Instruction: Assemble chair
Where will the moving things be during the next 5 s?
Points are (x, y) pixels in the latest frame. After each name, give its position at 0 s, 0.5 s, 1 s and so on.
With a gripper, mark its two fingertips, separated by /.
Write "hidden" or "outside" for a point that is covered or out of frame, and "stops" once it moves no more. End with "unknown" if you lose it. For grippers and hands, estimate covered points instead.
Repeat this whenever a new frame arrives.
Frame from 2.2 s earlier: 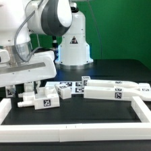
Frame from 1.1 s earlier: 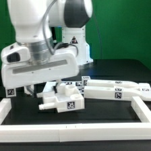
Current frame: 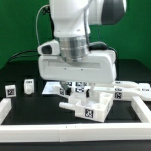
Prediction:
white chair seat: (90, 106) (108, 107) (113, 109) (113, 111) (119, 114) (124, 116) stops
gripper: (70, 95)/(86, 97) (91, 98)/(106, 101) (102, 98)/(113, 102) (106, 100)/(115, 105) (120, 104)/(125, 110) (129, 107)/(134, 114) (128, 107)/(135, 115) (119, 93)/(128, 99) (117, 92)/(127, 97) (104, 88)/(120, 92) (87, 88)/(109, 89)

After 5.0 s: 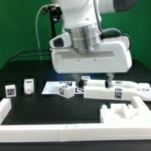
white chair leg: (64, 91) (64, 91) (64, 91) (64, 91) (64, 91) (63, 91) (63, 91) (54, 92) (57, 93) stops
gripper: (87, 88)/(109, 89) (81, 88)/(106, 85) (64, 88)/(86, 83) (60, 89)/(81, 84) (54, 90)/(72, 85) (54, 92)/(72, 87) (58, 90)/(66, 89) (50, 91)/(59, 91) (48, 91)/(64, 90) (46, 92)/(66, 91) (44, 94)/(64, 94)

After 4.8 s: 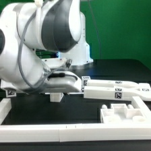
white chair leg: (57, 93) (57, 93) (58, 93) (62, 86) (75, 75) (94, 71) (108, 74) (124, 81) (137, 91) (142, 97) (141, 103)
gripper: (44, 93)/(64, 93) (45, 94)/(64, 94) (52, 94)/(61, 94) (58, 84)/(68, 83) (59, 81)/(70, 80) (95, 65)/(107, 63) (101, 70)/(113, 69) (112, 71)/(125, 70) (131, 83)/(144, 82) (135, 91)/(148, 90) (134, 98)/(147, 96)

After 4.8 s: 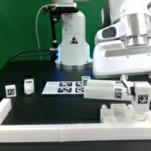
white chair leg: (142, 100) (139, 106) (138, 106) (138, 106) (138, 106) (140, 106) stops
gripper: (135, 94)/(148, 93) (132, 101)/(145, 100) (132, 102)/(145, 102) (125, 101)/outside (129, 102)/(150, 101) (135, 101)/(148, 102) (139, 100)/(146, 104) (133, 101)/outside (127, 102)/outside (132, 102)/outside (139, 100)/(148, 103)

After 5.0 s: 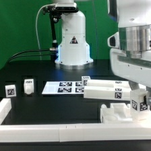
gripper: (139, 100)/(148, 103) (140, 100)/(147, 104) (127, 101)/outside (126, 102)/outside (132, 101)/(149, 103) (142, 98)/(148, 102) (144, 99)/(148, 103) (136, 100)/outside (129, 101)/outside (131, 101)/outside (135, 100)/(150, 104)

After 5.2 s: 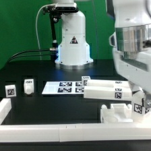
gripper: (138, 99)/(147, 105) (143, 99)/(145, 106) (148, 101)/(141, 107) (150, 100)/(140, 109) (149, 86)/(142, 95) (145, 87)/(141, 95) (120, 82)/(124, 87) (108, 85)/(122, 87) (83, 84)/(102, 85) (69, 87)/(91, 86) (57, 86)/(80, 83)

